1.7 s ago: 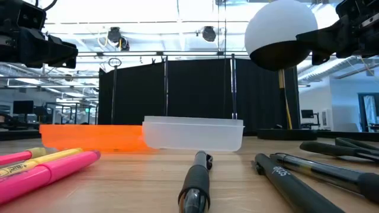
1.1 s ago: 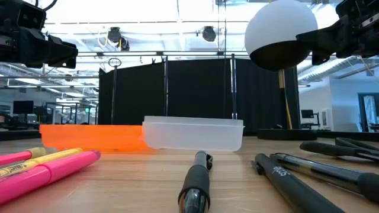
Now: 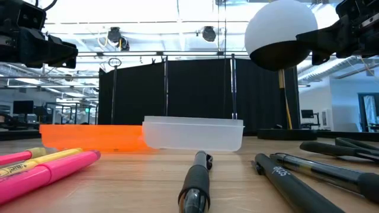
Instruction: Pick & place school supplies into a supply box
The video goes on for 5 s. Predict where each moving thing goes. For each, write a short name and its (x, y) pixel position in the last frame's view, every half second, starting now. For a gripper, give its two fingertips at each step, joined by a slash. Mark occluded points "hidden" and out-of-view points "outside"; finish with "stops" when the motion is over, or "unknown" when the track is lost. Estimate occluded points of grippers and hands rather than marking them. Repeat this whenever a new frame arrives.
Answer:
robot's left gripper: (77, 52)/(71, 51) (77, 52)/(72, 51) (77, 51)/(72, 50) (79, 29)/(74, 26) (92, 55)/(92, 54) (82, 48)/(82, 48) outside outside/(7, 79) outside/(11, 112) outside outside

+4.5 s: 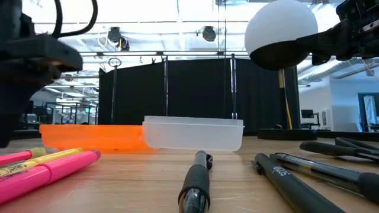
robot's left gripper: outside outside outside (104, 67)/(107, 66) (173, 74)/(175, 74) (194, 115)/(196, 115) (188, 121)/(191, 120) (184, 122)/(191, 119) (180, 123)/(197, 118) (178, 76)/(190, 69) (109, 39)/(109, 39)

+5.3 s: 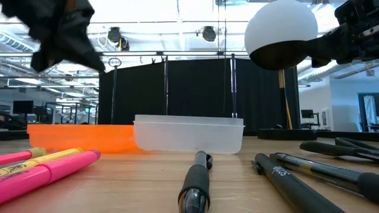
robot's left gripper: (107, 69)/(107, 69) (94, 54)/(94, 54) (71, 53)/(71, 53) (88, 62)/(88, 61) (98, 54)/(98, 54) (98, 64)/(98, 64) (86, 78)/(84, 77) (88, 67)/(87, 66) (92, 67)/(91, 66) stops
robot's right gripper: (300, 53)/(300, 53) (300, 55)/(300, 55) (295, 42)/(295, 42) (289, 57)/(289, 57) (261, 13)/(261, 13) outside (68, 29)/(68, 29) (94, 61)/(94, 61) (115, 51)/(115, 51) (247, 68)/(247, 68) (321, 93)/(321, 93)

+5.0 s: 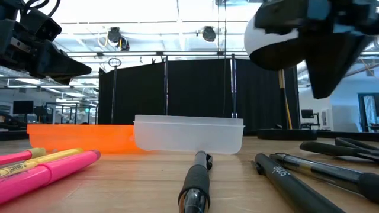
black-handled scissors: (347, 149) (347, 149) (347, 149) (347, 149) (352, 149) (356, 150) (344, 140) (311, 84) (258, 53) (217, 58) (187, 88)
robot's right gripper: (321, 93)/(321, 93) (360, 117)/(367, 119) (320, 117)/(339, 122) (325, 118)/(345, 123) (337, 155)/(356, 157) (369, 187)/(372, 185) (330, 151)/(334, 151) (268, 81)/(272, 84) (217, 51)/(220, 54) (197, 61)/(201, 64) (174, 88)/(177, 91)

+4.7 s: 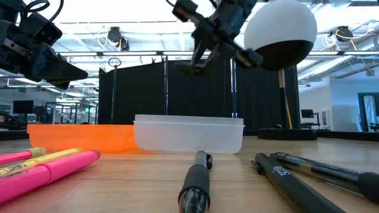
black-handled scissors: (198, 66) (181, 104) hidden hidden hidden hidden hidden hidden hidden hidden hidden
robot's left gripper: (87, 75)/(86, 74) (88, 74)/(87, 73) (88, 73)/(87, 73) (87, 72)/(86, 72) (87, 73)/(86, 72) (87, 74)/(86, 73) (87, 74)/(86, 73) (90, 74)/(89, 73) (90, 78)/(90, 77) (91, 79)/(91, 78) (95, 83)/(95, 82)
robot's right gripper: (188, 72)/(192, 74) (178, 101)/(181, 103) (189, 114)/(193, 116) (190, 129)/(193, 130) (190, 134)/(201, 138) (188, 101)/(199, 106) outside outside (264, 12)/(264, 12) (281, 38)/(281, 38) (284, 42)/(284, 42)

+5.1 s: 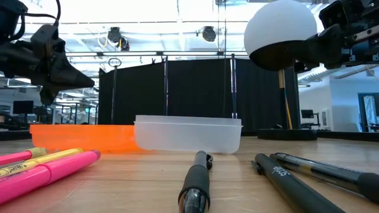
thin pink pencil: (19, 156) (19, 156) (19, 156) (19, 156) (19, 156) (19, 156) (21, 137) (24, 113) (27, 89) (129, 14) (171, 91)
robot's left gripper: (95, 84)/(95, 83) (112, 47)/(112, 47) (131, 36)/(131, 36) (59, 76)/(59, 76) (15, 88)/(18, 87) (41, 123)/(53, 124) (27, 135)/(53, 139) (24, 176)/(44, 178) (45, 125)/(48, 125) (161, 35)/(163, 34) (195, 94)/(196, 94)
robot's right gripper: (284, 42)/(284, 42) (285, 42)/(285, 42) (284, 35)/(284, 35) (285, 43)/(285, 43) (285, 49)/(285, 49) (286, 53)/(286, 53) (286, 54)/(286, 54) (286, 54)/(286, 54) (287, 57)/(287, 57) stops

